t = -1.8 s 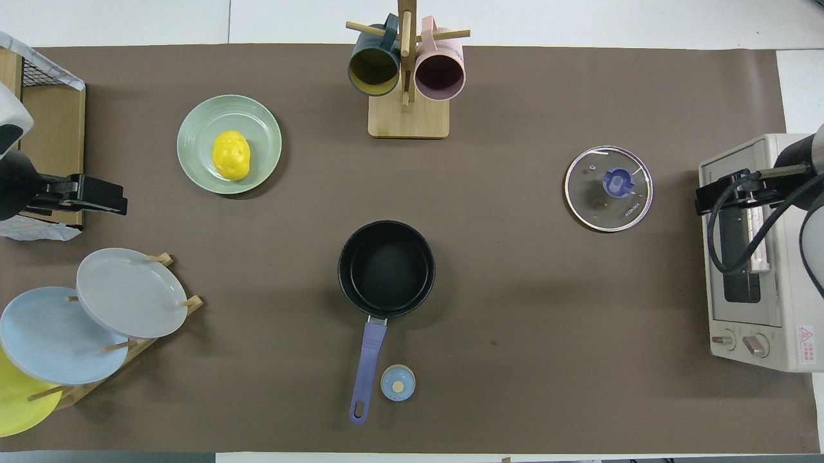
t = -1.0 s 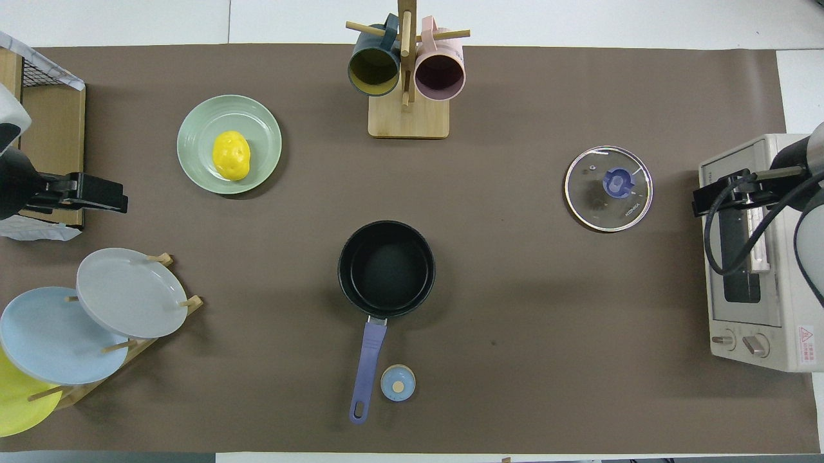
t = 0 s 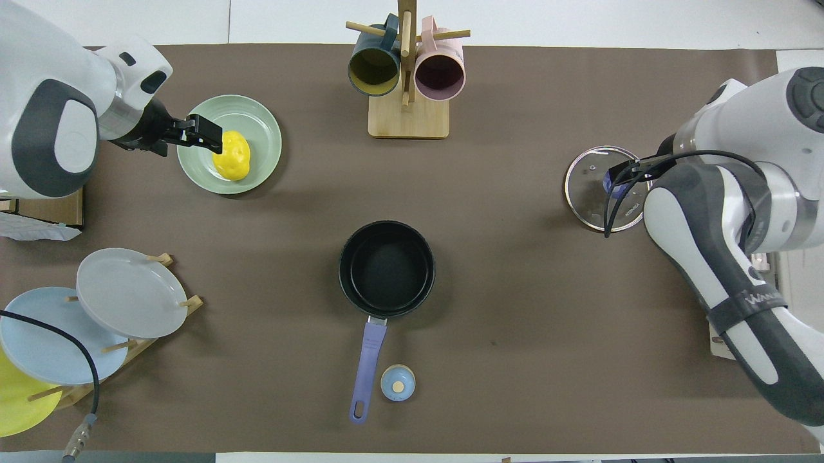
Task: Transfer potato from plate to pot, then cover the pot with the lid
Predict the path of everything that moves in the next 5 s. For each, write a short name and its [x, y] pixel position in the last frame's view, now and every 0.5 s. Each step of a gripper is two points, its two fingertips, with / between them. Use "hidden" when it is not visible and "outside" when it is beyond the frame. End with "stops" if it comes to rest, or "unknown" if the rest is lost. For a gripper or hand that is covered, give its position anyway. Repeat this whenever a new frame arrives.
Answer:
yellow potato: [230, 156] [230, 156] [230, 156] [230, 156] [230, 155] [218, 152] [278, 213] [367, 268] [388, 280] hidden hidden
glass lid with blue knob: [608, 189] [608, 189] [608, 189] [608, 189] [608, 189] [608, 189] [609, 189] [619, 181] [608, 190] [595, 195] [583, 198]
robot's left gripper: [216, 145]/[165, 148] [244, 147]/[197, 145] [248, 148]/[202, 147] [251, 147]/[206, 150] [247, 152]/[214, 154] [236, 141]/[202, 146] [289, 202]/[249, 212] [391, 258]/[355, 266] [402, 271]/[369, 276] [409, 280]/[378, 284] [408, 280]/[376, 283]
robot's right gripper: [667, 170]/[616, 179] [640, 179]/[595, 191] [638, 178]/[595, 190] [635, 178]/[596, 189] [634, 178]/[596, 188] [633, 176]/[596, 187] [629, 178]/[599, 186] [645, 164]/[612, 174] [639, 173]/[603, 184] [616, 178]/[580, 190] [616, 179]/[580, 190]

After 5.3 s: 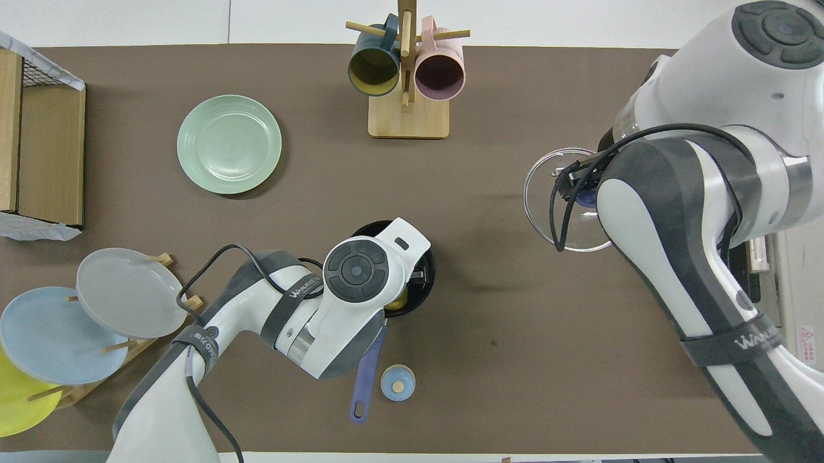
glass lid with blue knob: [575, 199] [544, 203] [430, 237] [386, 259] hidden hidden hidden [386, 269] stops
robot's left gripper: [411, 274]/[364, 278] [319, 214]/[261, 222] [139, 187]/[75, 190] [112, 199]/[43, 200] [112, 217]/[42, 216] [116, 210]/[45, 209] [115, 210]/[44, 209] [110, 210]/[39, 209] stops
robot's right gripper: [601, 182]/[565, 194] [571, 187]/[534, 196] [433, 232]/[394, 237] [405, 252]/[368, 257] [401, 260]/[365, 266] [401, 263]/[365, 269] [399, 262]/[364, 268] [400, 262]/[365, 268] [401, 262]/[366, 269] [407, 264]/[367, 272] [416, 259]/[365, 269]

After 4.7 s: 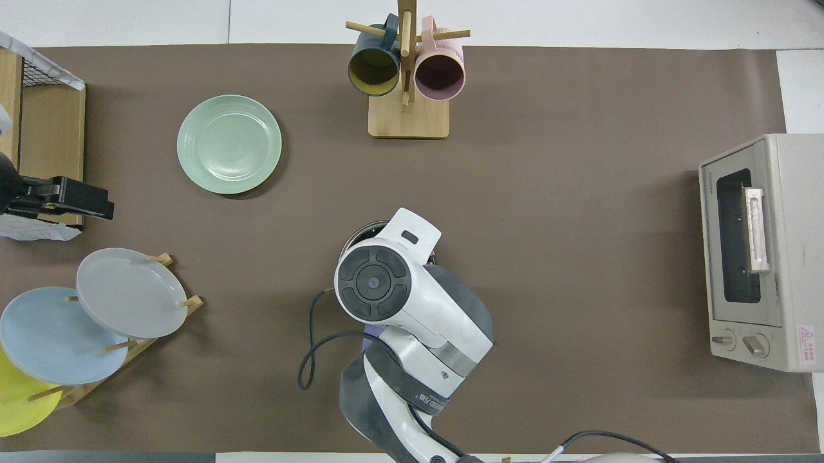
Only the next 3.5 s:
robot's right gripper: [415, 266]/[365, 277] [421, 247]/[369, 256] [531, 203]/[470, 198] [721, 200]/[649, 199] [782, 213]/[708, 210] [779, 212]/[707, 211] [784, 212]/[713, 212] [790, 213]/[719, 211]

